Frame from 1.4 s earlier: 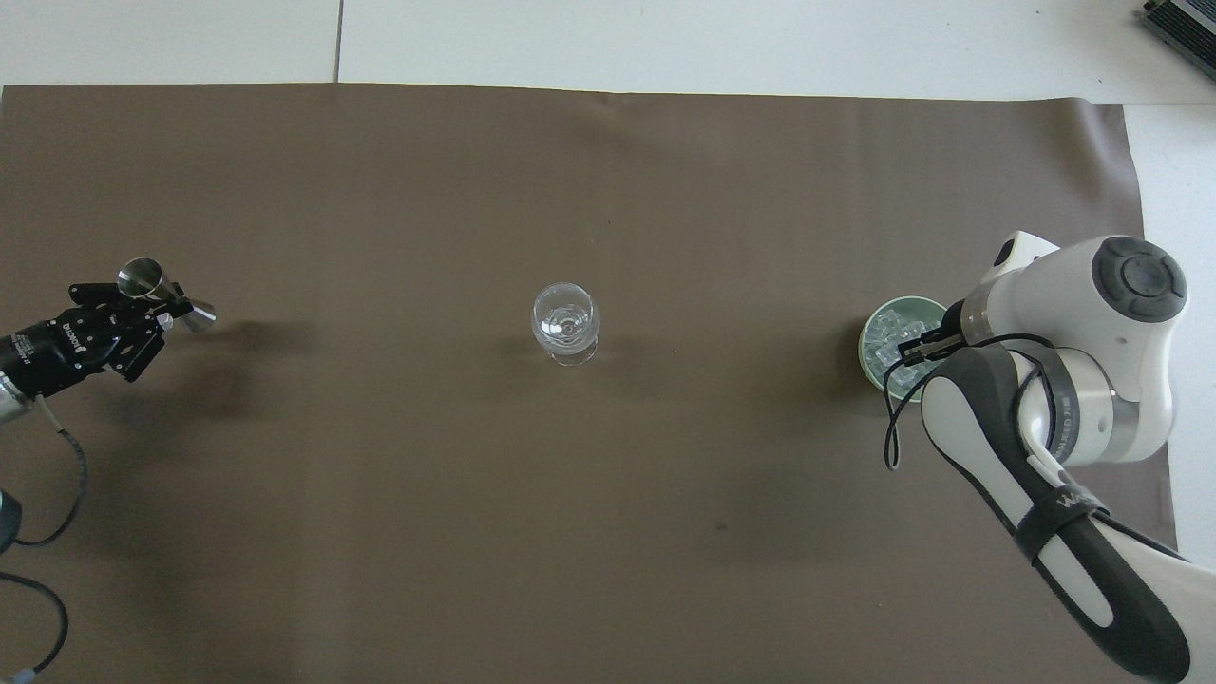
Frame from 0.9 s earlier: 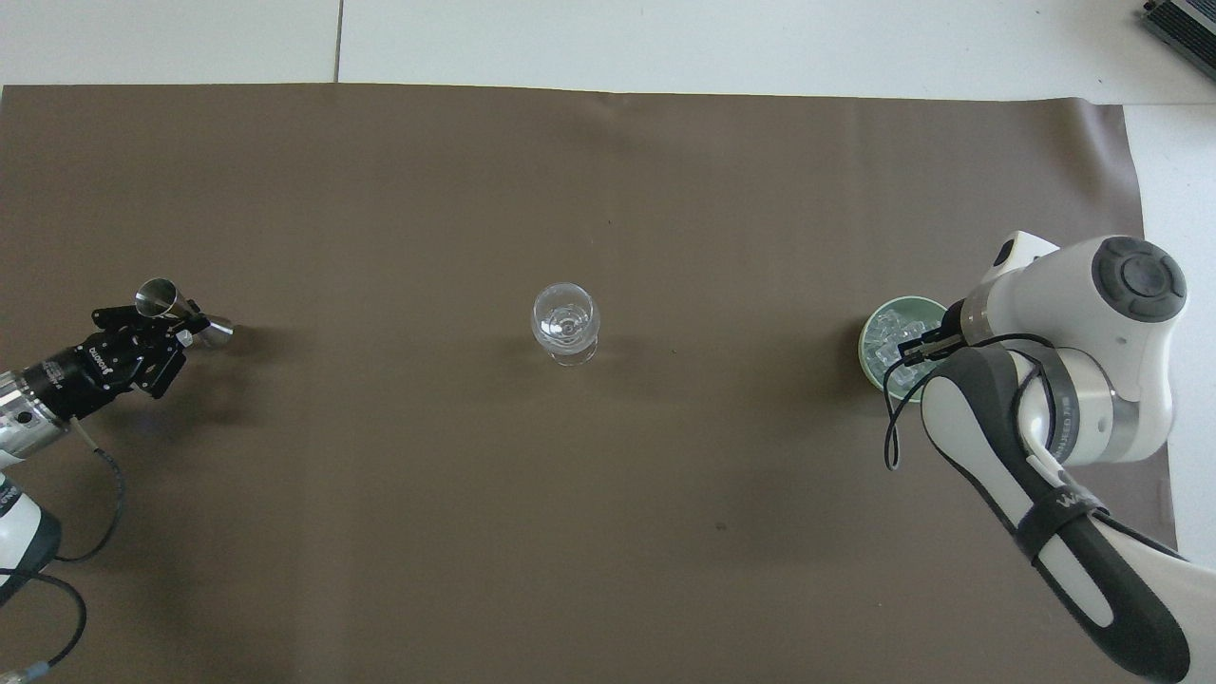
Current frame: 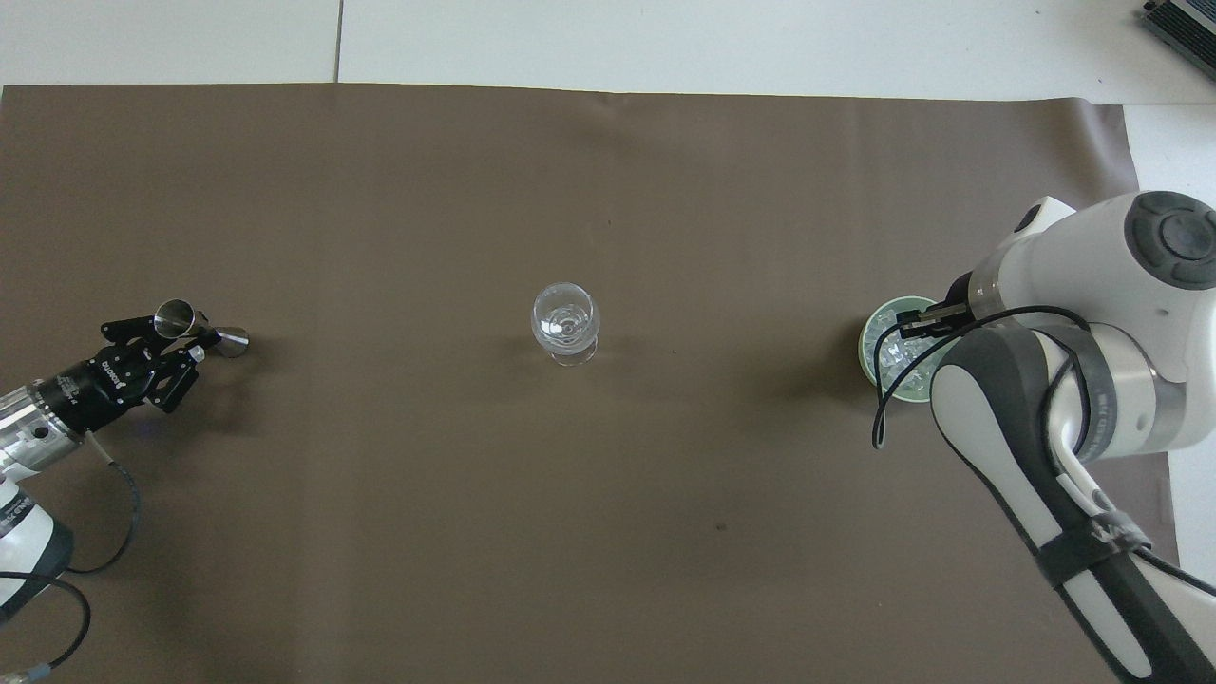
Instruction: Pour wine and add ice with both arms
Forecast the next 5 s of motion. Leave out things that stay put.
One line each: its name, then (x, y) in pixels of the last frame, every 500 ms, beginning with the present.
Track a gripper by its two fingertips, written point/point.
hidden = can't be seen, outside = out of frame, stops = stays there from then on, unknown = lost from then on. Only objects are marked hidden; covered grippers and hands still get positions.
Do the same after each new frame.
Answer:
robot's left gripper: (202, 316)/(215, 332) (180, 304)/(214, 347) (165, 296)/(195, 357) (133, 281)/(153, 353) (139, 255)/(140, 334) (172, 245)/(133, 320) (164, 208)/(94, 272) (117, 255)/(1, 269) (124, 308)/(7, 307) (97, 319)/outside (96, 321)/outside
robot's right gripper: (932, 325)/(912, 329) (912, 304)/(888, 303) (858, 300)/(833, 295) (738, 269)/(715, 260) (607, 264)/(583, 254) (579, 293)/(556, 285) (578, 303)/(556, 295) (576, 299)/(554, 291) (581, 300)/(549, 288) (618, 291)/(540, 263) (717, 222)/(636, 191)

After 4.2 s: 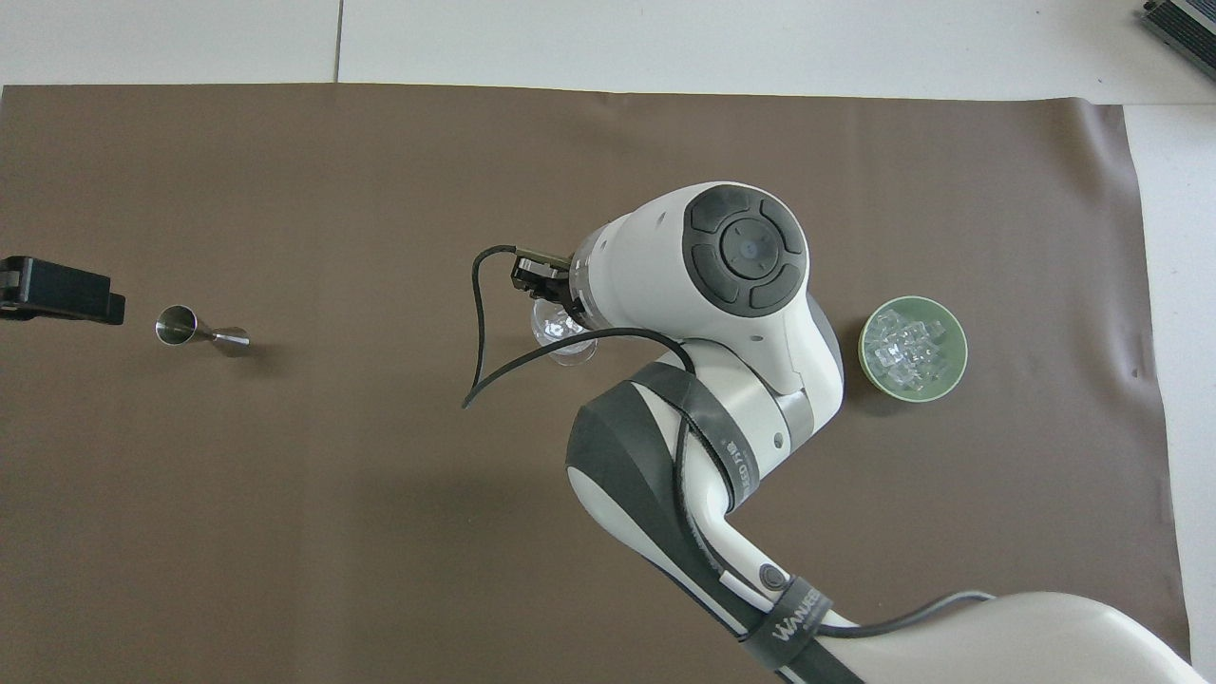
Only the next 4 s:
robot's right gripper: (596, 303)/(535, 280) (658, 257)/(579, 228) (764, 201)/(682, 166) (859, 202)/(770, 165) (979, 230)/(880, 198) (1121, 270)/(1010, 249) outside/(1110, 288) (1209, 324)/(1099, 318) (1195, 332)/(1086, 327)

